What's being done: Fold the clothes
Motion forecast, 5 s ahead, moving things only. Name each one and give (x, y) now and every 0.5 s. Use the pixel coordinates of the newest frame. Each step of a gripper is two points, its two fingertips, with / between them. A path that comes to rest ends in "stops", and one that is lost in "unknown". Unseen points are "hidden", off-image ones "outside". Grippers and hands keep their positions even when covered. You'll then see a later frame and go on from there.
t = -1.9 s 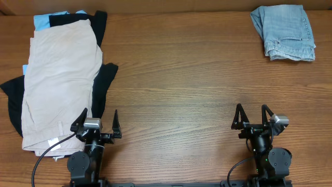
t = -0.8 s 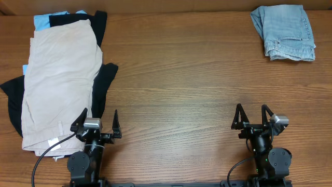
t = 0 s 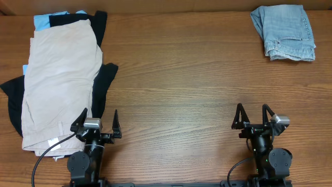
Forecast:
beige shorts: (61, 88) (61, 88) (61, 88) (61, 88) (61, 88) (61, 88) (61, 88) (64, 87) (79, 80) (95, 74) (126, 70)
robot's left gripper: (87, 109)/(116, 111) (87, 109)/(116, 111) (80, 90)/(112, 95) (87, 72)/(115, 76) (67, 59)/(94, 61) (16, 83)/(41, 73) (19, 100)/(34, 93) (30, 99)/(35, 97) (39, 89)/(39, 89) (82, 39)/(82, 39) (200, 63)/(203, 66)
robot's right gripper: (239, 104)/(263, 105) (242, 103)/(267, 102) (250, 87)/(281, 88) (238, 69)/(266, 73) (226, 70)/(251, 74) (226, 70)/(251, 74) (226, 72)/(251, 76) (226, 72)/(251, 75) (226, 68)/(251, 72) (228, 67)/(251, 71) (268, 61)/(293, 71)

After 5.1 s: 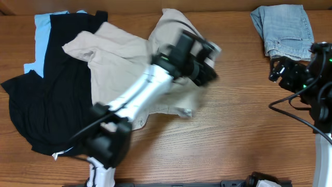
beige shorts: (145, 71) (153, 79) (153, 79) (153, 79) (153, 79) (156, 80) (173, 84) (194, 88) (206, 90) (206, 90) (205, 92)
robot's left gripper: (214, 73)/(221, 80) (186, 55)/(205, 65) (132, 42)/(155, 45) (109, 47)/(133, 46) (109, 46)/(134, 45) (112, 45)/(136, 44) (120, 40)/(144, 41) (140, 33)/(164, 42) (144, 39)/(164, 49) (138, 36)/(158, 47) (136, 33)/(157, 45)
robot's right gripper: (272, 62)/(298, 72) (272, 65)/(298, 76) (230, 85)/(247, 91) (204, 103)/(219, 106) (205, 111)/(214, 114) (211, 116)/(211, 116) (256, 109)/(257, 109) (279, 75)/(293, 91) (217, 74)/(236, 81) (206, 95)/(226, 101) (192, 116)/(212, 116)

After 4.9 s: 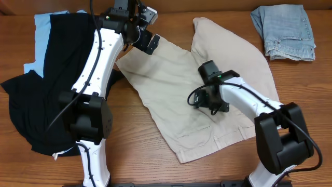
beige shorts: (205, 90) (201, 97) (199, 100) (199, 100) (193, 110) (188, 116) (188, 117) (188, 117) (188, 117) (187, 117) (185, 119)
robot's left gripper: (137, 33)/(157, 45) (131, 34)/(151, 45) (128, 36)/(149, 47) (128, 37)/(149, 47) (128, 37)/(149, 47) (126, 39)/(146, 49) stops
robot's right gripper: (197, 108)/(217, 110) (181, 139)/(205, 136) (196, 91)/(220, 95) (205, 89)/(228, 93) (191, 117)/(213, 113) (181, 109)/(205, 107) (228, 58)/(251, 63) (223, 70)/(239, 70) (226, 75)/(226, 75) (206, 80)/(206, 80) (176, 99)/(193, 93)

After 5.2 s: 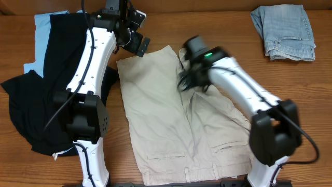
beige shorts: (185, 119) (184, 120) (184, 120) (184, 120) (184, 120) (185, 120) (190, 111) (198, 93) stops
robot's right gripper: (188, 82)/(207, 78) (203, 68)/(222, 69) (198, 74)/(207, 75) (208, 69)/(208, 69) (200, 73)/(212, 74) (203, 80)/(204, 80) (219, 61)/(219, 61) (231, 44)/(233, 44) (220, 49)/(234, 49) (222, 41)/(233, 42) (225, 42)/(226, 43)

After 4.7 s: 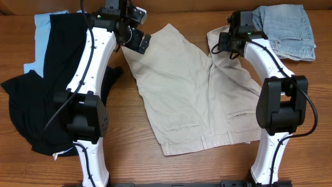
beige shorts: (199, 91) (199, 91) (202, 90) (203, 89) (203, 89) (209, 91) (228, 98) (244, 104) (243, 105) (243, 105) (239, 106)
robot's left gripper: (127, 35)/(148, 45) (127, 35)/(148, 45) (127, 33)/(148, 43) (127, 33)/(148, 43) (127, 34)/(148, 44) (127, 35)/(148, 45) (127, 35)/(148, 45) (128, 35)/(149, 46) (128, 35)/(149, 46) (128, 35)/(149, 46) (119, 28)/(141, 40)
robot's right gripper: (221, 43)/(231, 44) (226, 43)/(227, 43) (268, 28)/(269, 28) (265, 36)/(284, 46) (205, 70)/(224, 75) (203, 105)/(224, 111) (231, 112)/(249, 129) (248, 88)/(269, 104) (243, 55)/(263, 65) (240, 59)/(257, 67) (218, 65)/(236, 70)

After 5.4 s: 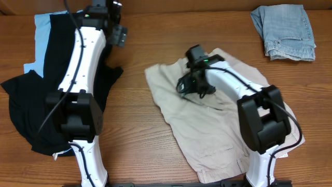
beige shorts: (224, 112) (223, 112) (223, 112) (223, 112) (223, 112) (220, 110) (203, 103) (185, 96) (172, 90) (172, 90) (179, 83)
robot's left gripper: (91, 30)/(116, 38) (81, 33)/(106, 39) (157, 25)/(172, 44) (216, 56)/(222, 78) (216, 61)/(226, 80) (206, 56)/(218, 74) (168, 40)/(183, 55) (120, 51)/(140, 58) (112, 39)/(135, 44) (110, 24)/(135, 29) (111, 25)/(137, 29)
robot's right gripper: (182, 94)/(202, 92) (156, 102)/(179, 96) (228, 46)/(252, 57) (237, 48)/(260, 61) (246, 43)/(269, 57) (262, 44)/(284, 60) (261, 47)/(283, 64) (244, 55)/(265, 69) (211, 82)/(226, 88) (212, 92)/(221, 95) (230, 71)/(241, 77)

